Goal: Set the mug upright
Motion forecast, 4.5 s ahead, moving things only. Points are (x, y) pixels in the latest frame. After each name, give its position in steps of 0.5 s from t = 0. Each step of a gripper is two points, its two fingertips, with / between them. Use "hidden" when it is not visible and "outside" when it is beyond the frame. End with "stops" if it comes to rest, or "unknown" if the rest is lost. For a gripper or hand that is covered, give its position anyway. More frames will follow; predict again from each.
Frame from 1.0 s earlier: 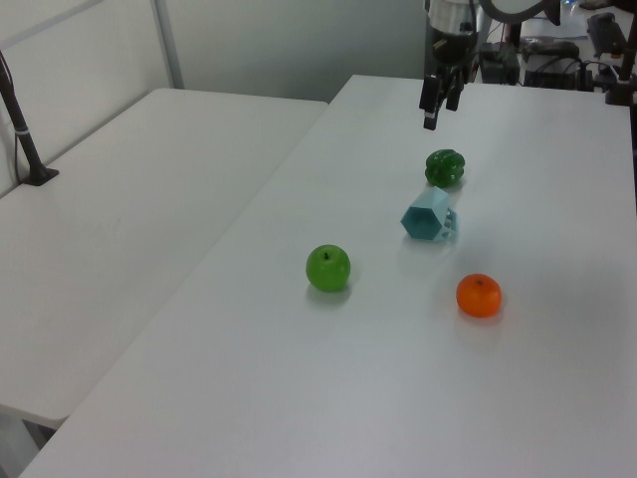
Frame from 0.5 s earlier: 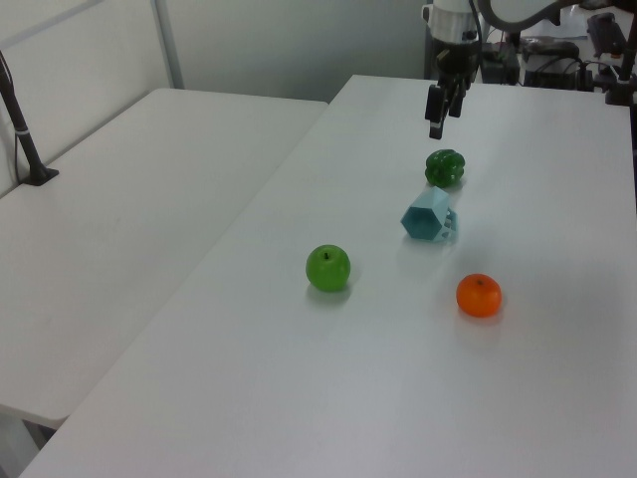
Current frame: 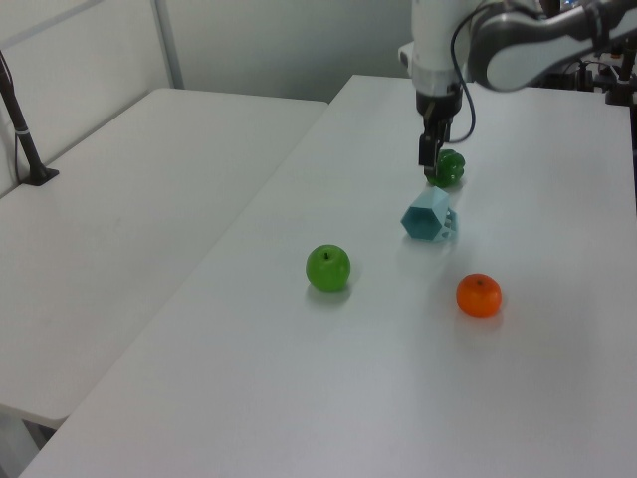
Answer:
light blue hexagonal mug: (429, 215) (429, 215) (431, 214) (429, 207) (420, 207) (418, 199) (420, 210) (417, 220) stops
gripper: (443, 140)/(430, 172) (429, 174)/(422, 214) (429, 192)/(427, 216) (428, 189)/(427, 196) (421, 185)/(421, 186) (420, 174)/(420, 175) (422, 186)/(421, 187) (421, 188)/(417, 195) (425, 152)/(413, 173) (460, 100)/(445, 119)

